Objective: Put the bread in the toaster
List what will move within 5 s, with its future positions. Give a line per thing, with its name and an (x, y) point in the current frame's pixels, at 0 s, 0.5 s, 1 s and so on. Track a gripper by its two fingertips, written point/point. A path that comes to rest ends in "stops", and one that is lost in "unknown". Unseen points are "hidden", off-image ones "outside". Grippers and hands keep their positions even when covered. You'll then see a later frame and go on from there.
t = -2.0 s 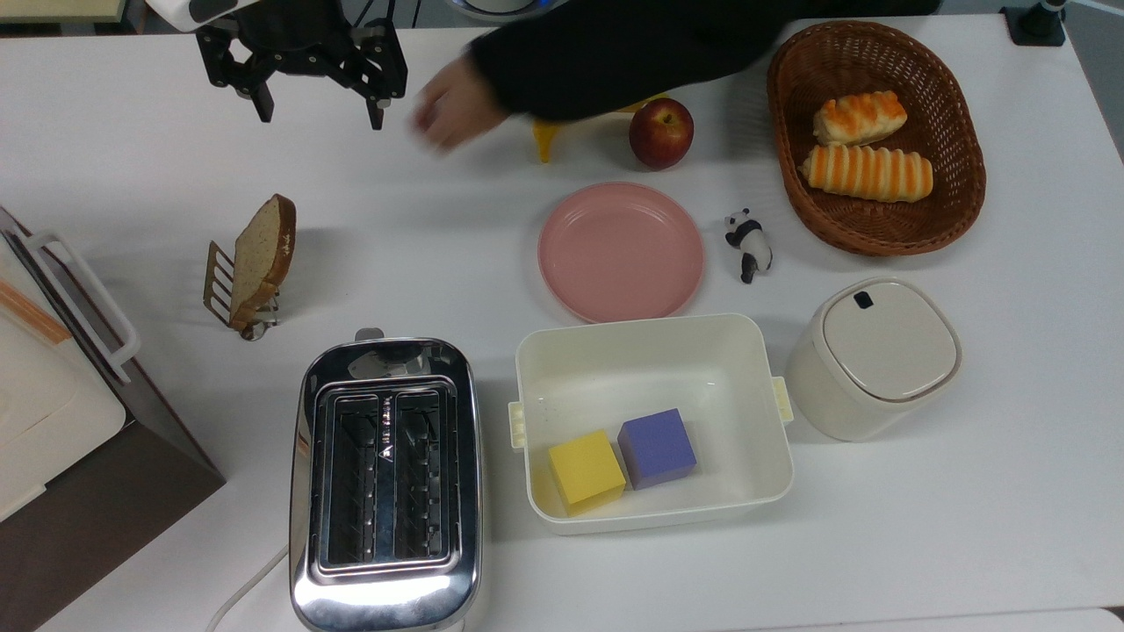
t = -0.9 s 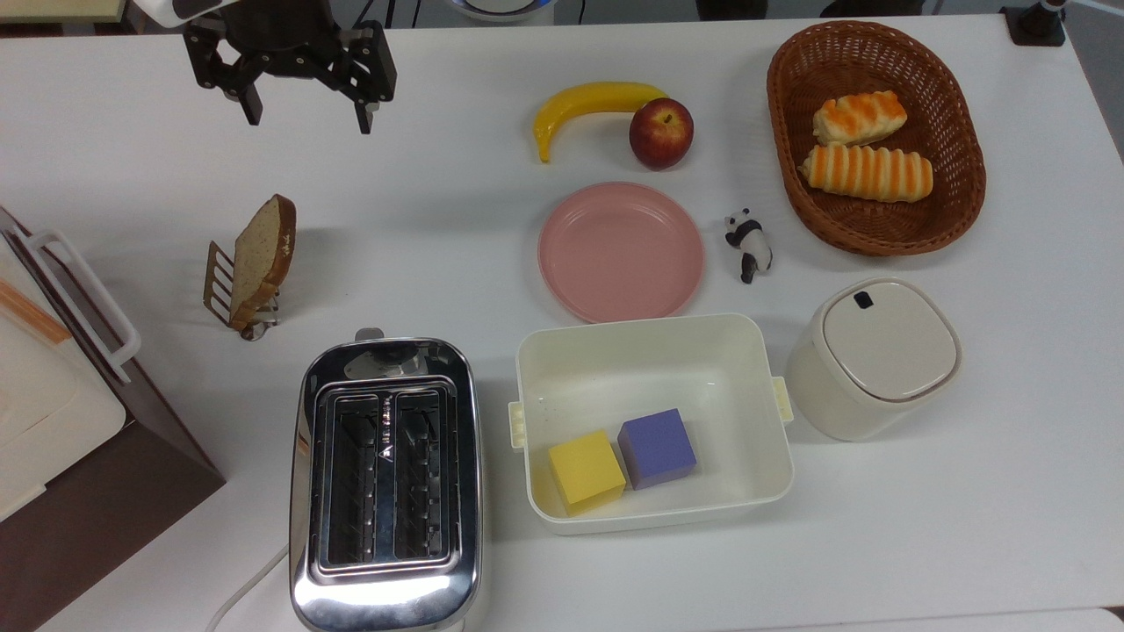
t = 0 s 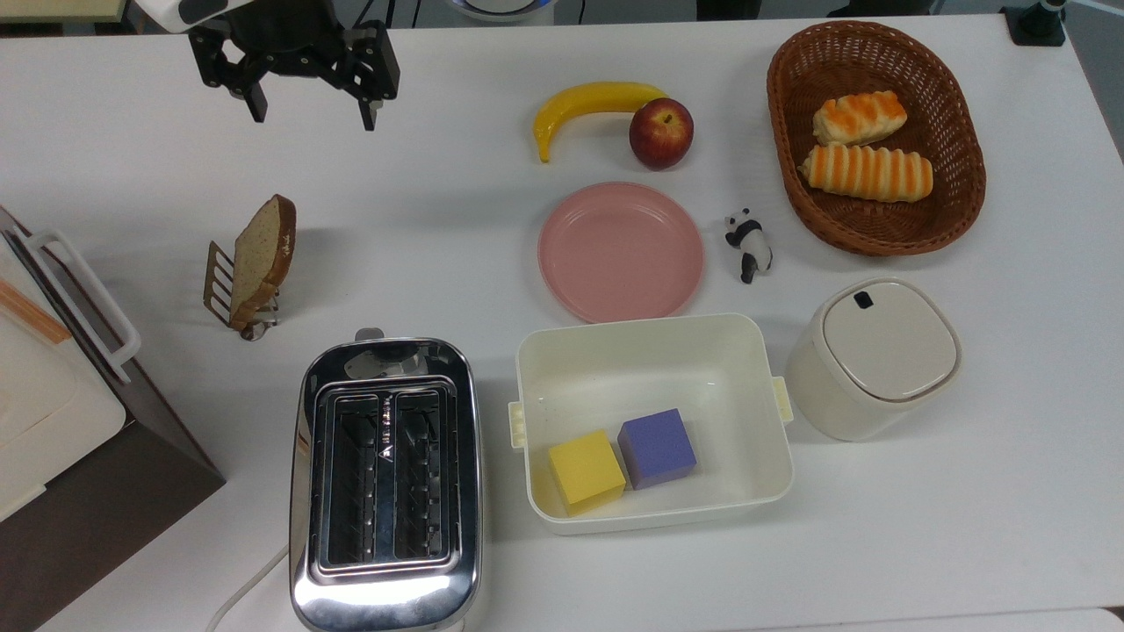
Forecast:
slice of bread: (262, 265) (262, 265) (262, 265) (262, 265) (262, 265) (262, 267) (260, 270) (253, 267) (233, 262) (208, 261) (220, 304)
gripper: (266, 114)/(366, 122) (242, 99)/(343, 112) (244, 123)/(339, 135) (229, 166)/(319, 180) (230, 201)/(316, 214) (247, 224)/(320, 234) (281, 233)/(292, 234) (272, 230)/(279, 231) (248, 216)/(255, 217) (222, 194)/(230, 196) (245, 241)/(253, 243)

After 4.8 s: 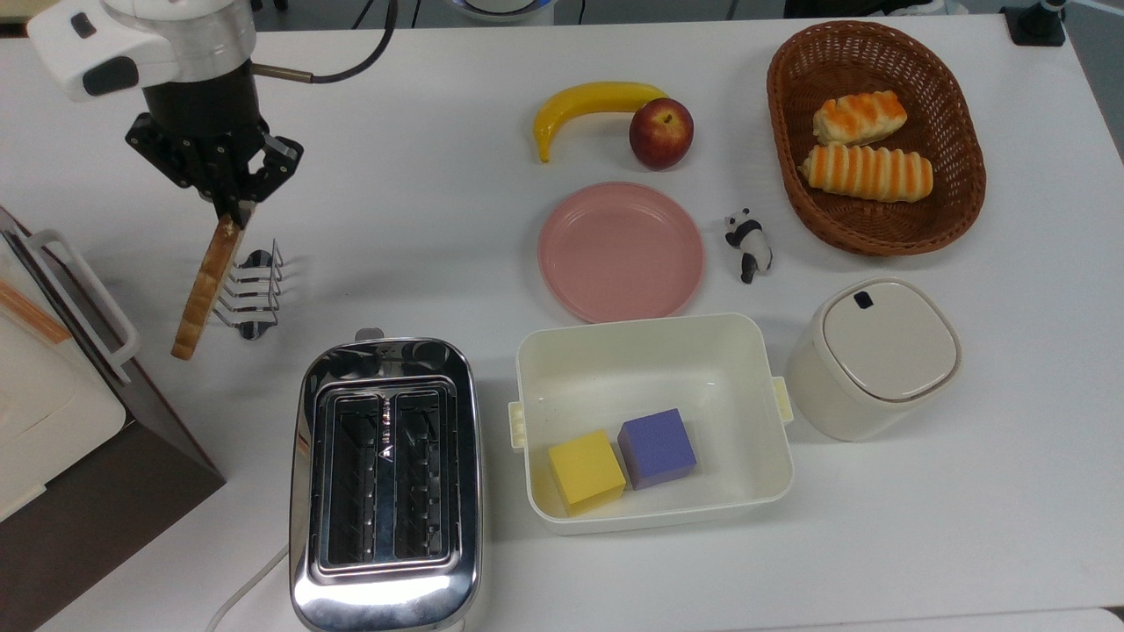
slice of bread: (211, 281) (234, 341) (273, 383) (325, 417) (352, 423) (358, 414) (365, 459) (369, 485) stops
gripper: (233, 219)/(241, 220) (255, 271)/(262, 272) (299, 306)/(307, 306) (348, 342)/(357, 342) (376, 346)/(384, 346) (389, 337)/(397, 337) (347, 331)/(403, 330) (332, 326)/(397, 325) (266, 256)/(367, 253) (270, 169)/(373, 162) (244, 136)/(346, 131)

